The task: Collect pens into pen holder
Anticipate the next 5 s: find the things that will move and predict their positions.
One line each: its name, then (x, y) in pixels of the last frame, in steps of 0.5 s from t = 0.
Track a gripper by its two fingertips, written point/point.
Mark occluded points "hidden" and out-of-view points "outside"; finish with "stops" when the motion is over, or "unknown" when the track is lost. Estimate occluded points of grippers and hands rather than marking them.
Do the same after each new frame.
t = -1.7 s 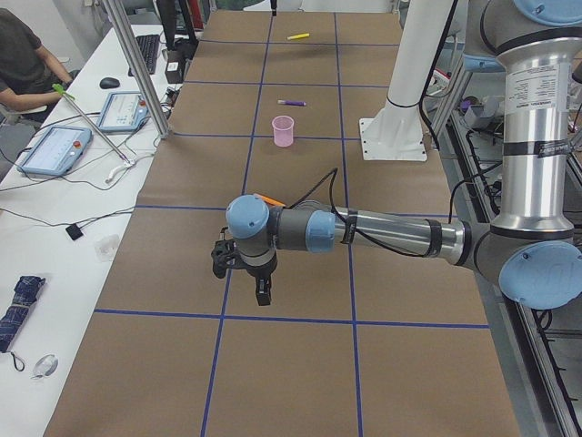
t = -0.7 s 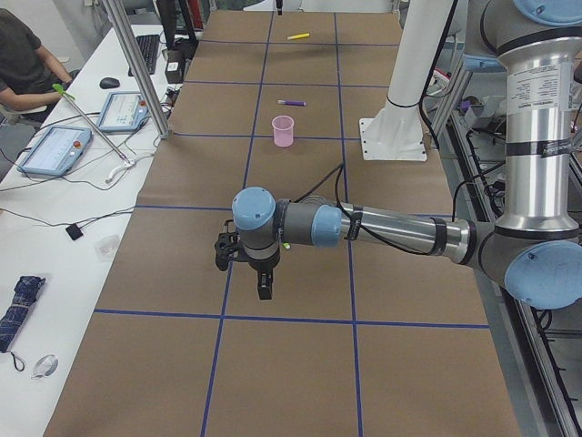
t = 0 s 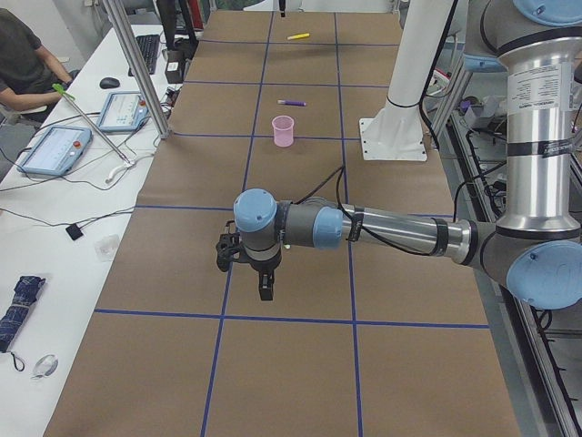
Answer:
robot's left gripper: (269, 295)/(271, 264) (268, 293)/(270, 262) (268, 292)/(270, 261) (267, 290)/(270, 259) (267, 290)/(269, 259) (266, 289)/(269, 258) (266, 288)/(268, 258) (266, 288)/(268, 257) (266, 288)/(268, 257) (265, 285)/(268, 255) (264, 276)/(268, 246)
robot's right gripper: (284, 18)/(285, 10) (289, 24)/(287, 16) (294, 31)/(292, 22) (296, 36)/(293, 28) (295, 38)/(293, 30) (295, 38)/(294, 32) (296, 39)/(295, 33) (297, 39)/(296, 34) (297, 38)/(296, 35) (296, 38)/(296, 37) (287, 38)/(287, 36)

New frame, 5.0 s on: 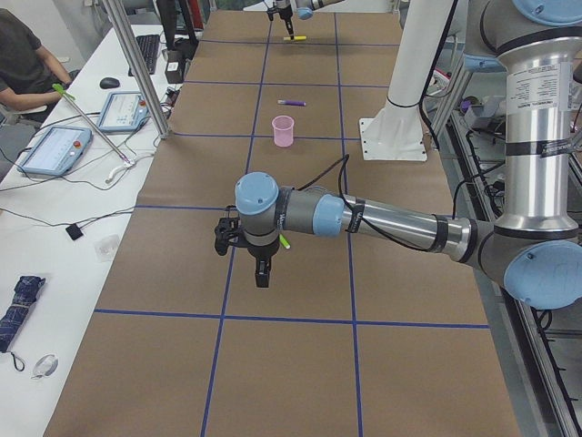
yellow pen: (295, 38) (284, 45) (274, 52) (264, 59) (268, 85) (272, 103) (276, 114) (280, 124) (282, 129) stops
robot's left gripper: (264, 277)/(268, 247) (262, 255)/(269, 227) (264, 229)/(273, 204) (255, 230)/(272, 211) (253, 234)/(273, 216) (252, 231)/(272, 214) (252, 232)/(272, 216) (262, 234)/(281, 220) (271, 232)/(289, 220) (273, 234)/(289, 225) (269, 233)/(284, 225)
robot's right gripper: (288, 38)/(287, 37) (273, 37)/(273, 36) (263, 50)/(264, 49) (261, 69)/(262, 69) (268, 93)/(269, 92) (273, 106)/(274, 106) (277, 109)/(280, 106) (272, 88)/(277, 84) (267, 71)/(273, 67) stops

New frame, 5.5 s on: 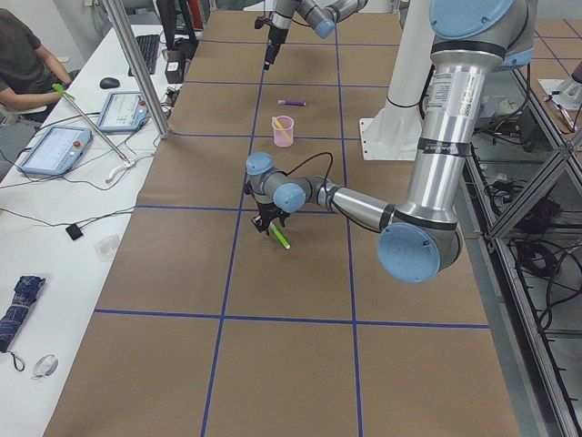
green pen: (279, 235) (279, 235) (279, 221) (278, 206) (273, 174) (267, 120) (273, 109) (277, 107) (279, 117) (282, 128) (282, 129)
robot's left gripper: (269, 235)/(283, 227) (270, 236)/(282, 229) (275, 236)/(279, 234) (276, 224)/(280, 221) (268, 173)/(272, 171) (262, 122)/(266, 121) (270, 104)/(274, 103) (276, 102)/(279, 101) (277, 103)/(280, 102) (270, 107)/(283, 101) (264, 131)/(279, 122)
robot's right gripper: (267, 71)/(272, 65) (267, 71)/(272, 65) (267, 71)/(271, 65) (266, 71)/(271, 65) (266, 70)/(271, 64) (266, 69)/(270, 64) (265, 69)/(270, 64) (265, 70)/(270, 64) (265, 71)/(270, 65) (265, 74)/(271, 68) (274, 87)/(278, 81)

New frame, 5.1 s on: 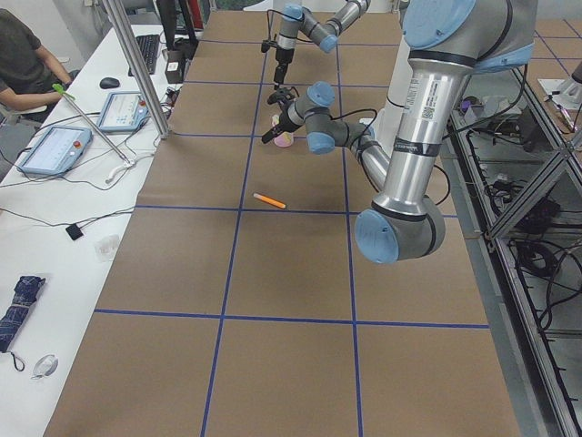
robot's left gripper: (264, 140)/(279, 130) (269, 168)/(283, 154) (273, 171)/(285, 155) (278, 173)/(288, 156) (278, 175)/(288, 157) (278, 175)/(288, 157) (278, 175)/(288, 157) (279, 176)/(288, 158) (279, 176)/(288, 158) stops
robot's right gripper: (277, 90)/(281, 84) (281, 94)/(285, 86) (282, 98)/(285, 89) (285, 102)/(288, 92) (285, 104)/(288, 94) (286, 106)/(288, 97) (288, 106)/(290, 100) (289, 106)/(291, 100) (291, 105)/(292, 103) (286, 101)/(286, 99) (272, 96)/(273, 95)

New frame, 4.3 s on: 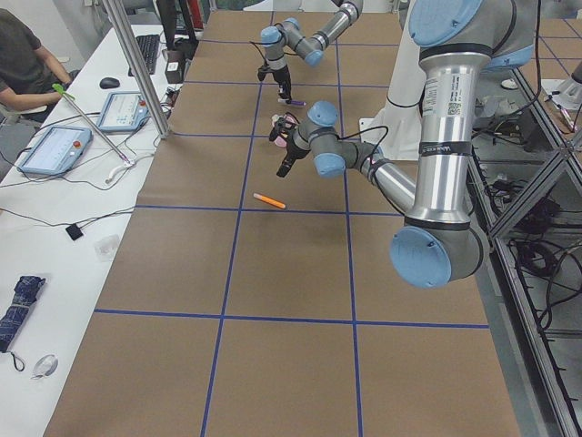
purple pen: (292, 102) (285, 100) (279, 99) (276, 99) (278, 101) (280, 103) (282, 123) hidden hidden hidden hidden
robot's left gripper: (279, 175)/(289, 157) (279, 172)/(289, 154) (279, 171)/(289, 154) (278, 172)/(289, 154) (278, 172)/(288, 154) (278, 172)/(288, 155) (278, 175)/(288, 158) (276, 183)/(288, 169) (276, 191)/(291, 178) (271, 195)/(286, 181) (267, 195)/(281, 181)
robot's right gripper: (290, 104)/(291, 102) (278, 98)/(279, 96) (273, 99)/(274, 98) (280, 104)/(281, 103) (281, 105)/(282, 104) (277, 105)/(278, 103) (276, 105)/(279, 102) (277, 87)/(283, 82) (271, 71)/(277, 64) (270, 64)/(275, 56) (269, 62)/(274, 54)

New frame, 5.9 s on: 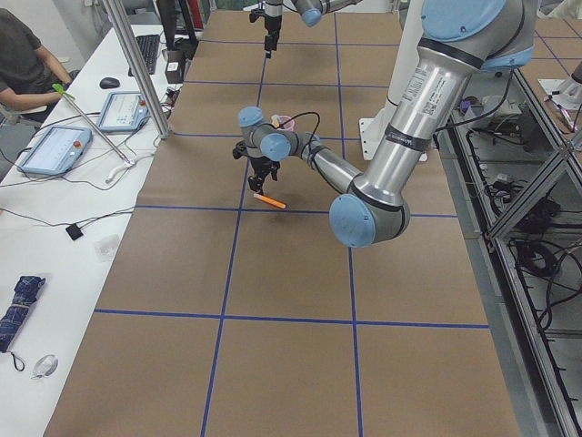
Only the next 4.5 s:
orange pen: (269, 200) (269, 200) (269, 200) (269, 200) (269, 198) (268, 196) (267, 194) (272, 160) (277, 123) (280, 102)
robot's left gripper: (262, 195)/(276, 181) (262, 198)/(275, 185) (264, 201)/(274, 190) (265, 204)/(273, 195) (266, 204)/(272, 198) (267, 205)/(272, 200) (267, 196)/(270, 193) (263, 150)/(265, 147) (269, 109)/(272, 107) (281, 106)/(283, 104)

